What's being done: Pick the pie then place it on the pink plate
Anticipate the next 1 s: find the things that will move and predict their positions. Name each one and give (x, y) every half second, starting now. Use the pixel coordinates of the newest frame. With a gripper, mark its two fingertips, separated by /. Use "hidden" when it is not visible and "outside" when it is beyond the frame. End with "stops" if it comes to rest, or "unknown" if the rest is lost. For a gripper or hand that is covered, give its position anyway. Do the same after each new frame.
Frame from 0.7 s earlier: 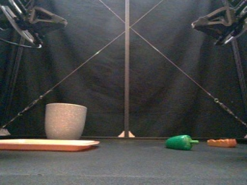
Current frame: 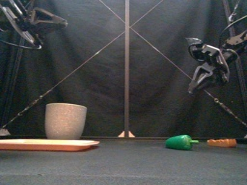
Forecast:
right gripper: (189, 91)/(191, 93) (197, 97)/(203, 107) (217, 123)/(225, 130)

